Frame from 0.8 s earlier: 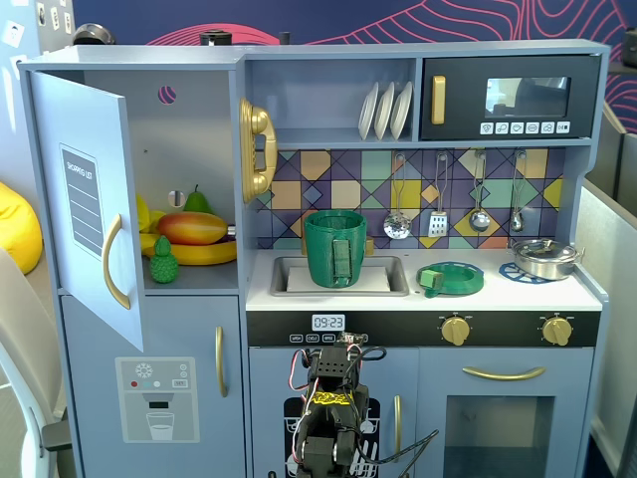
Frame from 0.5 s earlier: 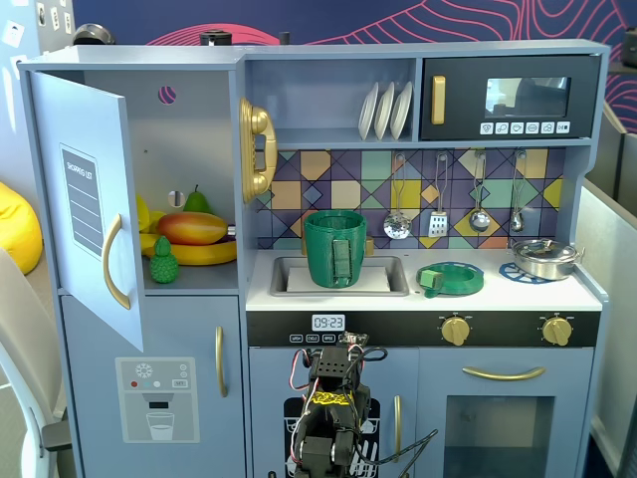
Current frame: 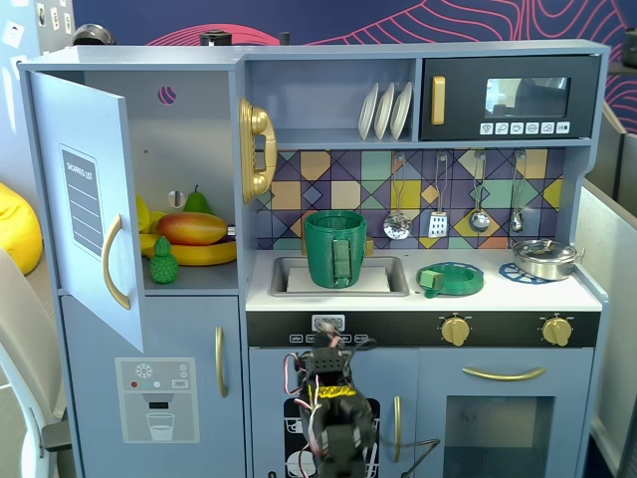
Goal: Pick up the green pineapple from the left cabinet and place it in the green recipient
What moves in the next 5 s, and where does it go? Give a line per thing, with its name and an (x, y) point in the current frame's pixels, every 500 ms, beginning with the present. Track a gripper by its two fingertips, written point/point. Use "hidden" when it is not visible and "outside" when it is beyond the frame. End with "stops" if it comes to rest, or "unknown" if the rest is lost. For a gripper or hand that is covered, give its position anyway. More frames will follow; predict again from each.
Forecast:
green toy pineapple: (163, 261) (163, 261) (163, 261) (163, 261) (163, 261) (163, 261) (163, 261) (167, 258) (162, 249) (232, 214) hidden
black robot gripper: (316, 361)/(321, 361) (221, 334)/(225, 331) (185, 304)/(189, 301) (165, 289)/(173, 285) (154, 284)/(180, 274) (144, 278)/(186, 260) (139, 277)/(180, 261) (142, 267)/(176, 260) (145, 260)/(176, 250) (216, 228)/(246, 215) (264, 220)/(293, 214)

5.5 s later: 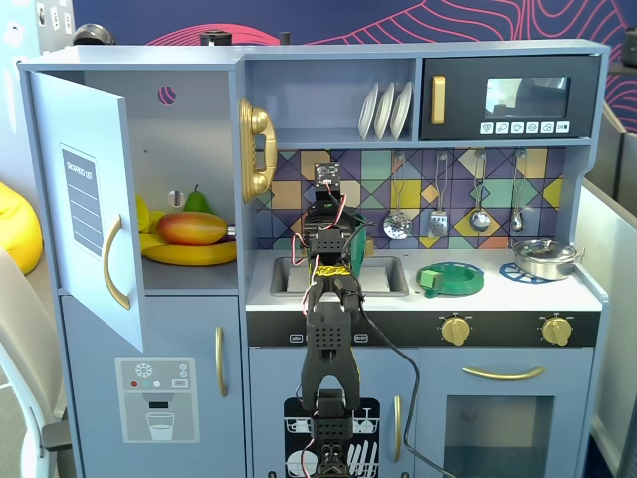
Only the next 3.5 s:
black robot gripper: (312, 212)/(339, 212) (312, 212)/(351, 211) (315, 211)/(357, 210) (320, 264)/(352, 263) (327, 325)/(345, 325) (335, 359)/(342, 359) (335, 364)/(342, 364) (335, 369)/(341, 369)

